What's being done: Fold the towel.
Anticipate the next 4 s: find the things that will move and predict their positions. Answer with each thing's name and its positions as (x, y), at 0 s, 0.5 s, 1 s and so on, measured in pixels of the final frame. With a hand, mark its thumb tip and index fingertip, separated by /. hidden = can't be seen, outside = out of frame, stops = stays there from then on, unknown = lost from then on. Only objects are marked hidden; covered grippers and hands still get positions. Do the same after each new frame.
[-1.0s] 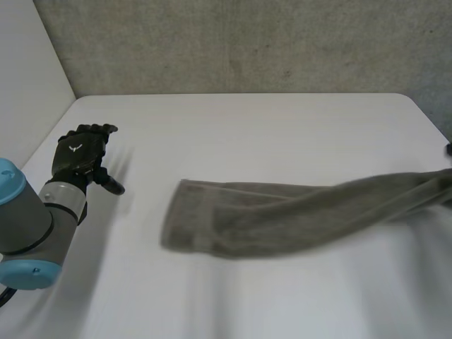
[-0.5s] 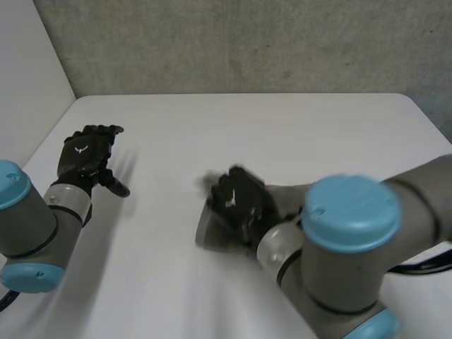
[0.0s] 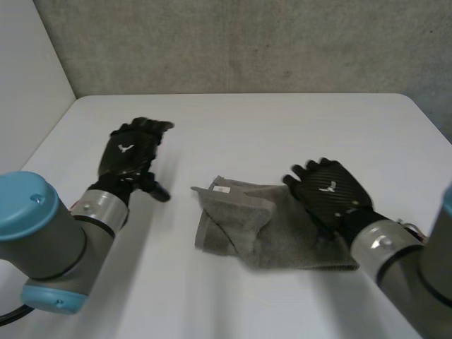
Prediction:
grey towel: (275, 225) (275, 225) (275, 225) (275, 225) (275, 225) (270, 225) (257, 226) (243, 228) (237, 232)
left robot hand: (166, 198)/(172, 125) (261, 232)/(286, 163) (235, 238)/(256, 169) (244, 250)/(276, 187) (230, 268)/(269, 212) (191, 272)/(227, 215) (184, 274)/(217, 209) (200, 235)/(221, 166) (211, 241)/(219, 176)
right robot hand: (321, 240)/(285, 179) (355, 268)/(332, 216) (352, 260)/(333, 220) (351, 257)/(334, 222) (351, 258)/(334, 222) (342, 238)/(325, 204) (319, 208)/(301, 168) (300, 208)/(277, 145) (279, 236)/(255, 173)

